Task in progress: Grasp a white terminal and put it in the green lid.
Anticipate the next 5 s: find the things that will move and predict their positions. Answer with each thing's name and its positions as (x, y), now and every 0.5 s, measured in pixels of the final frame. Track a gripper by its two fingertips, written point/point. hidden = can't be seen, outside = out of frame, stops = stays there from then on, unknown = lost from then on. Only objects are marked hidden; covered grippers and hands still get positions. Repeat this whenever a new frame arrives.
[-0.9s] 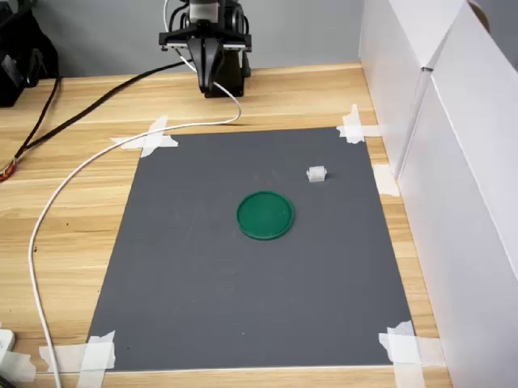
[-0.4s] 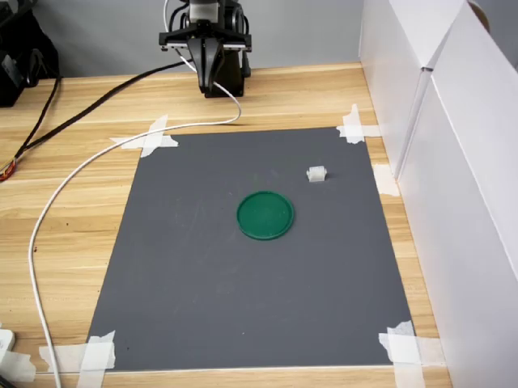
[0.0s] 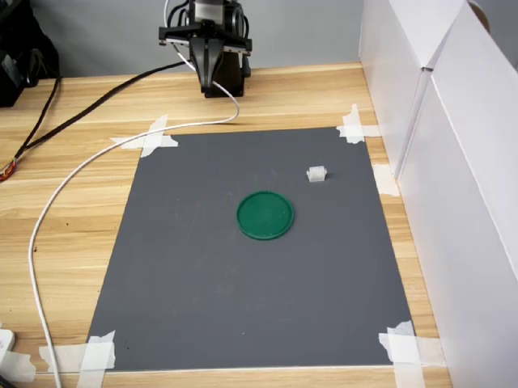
gripper: (209, 97)/(209, 97) (204, 70)/(204, 70) (221, 48)/(221, 48) (267, 50)/(267, 50) (301, 72)/(300, 74) (314, 67)/(299, 95) (327, 66)/(310, 98) (320, 109)/(303, 140) (318, 125)/(305, 156) (317, 147)/(306, 177) (322, 155)/(310, 185)

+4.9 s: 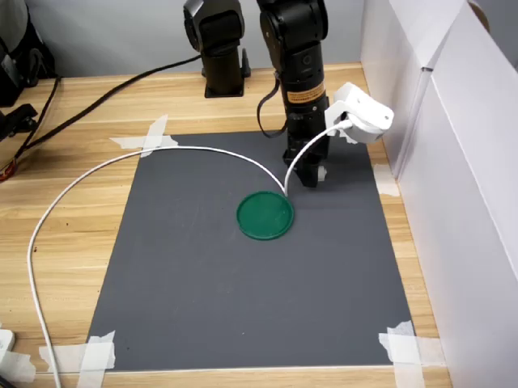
white terminal: (316, 174) (316, 174) (316, 174) (319, 175) (299, 172) (272, 175) (268, 193) (264, 208) stops
gripper: (320, 154)/(309, 185) (322, 159)/(314, 180) (320, 164)/(311, 182) (317, 171)/(314, 176) (312, 159)/(309, 163) (275, 171)/(270, 175) (265, 193)/(261, 198) (269, 198)/(258, 211) (280, 164)/(259, 179) (247, 26)/(246, 26) (188, 26)/(188, 26)

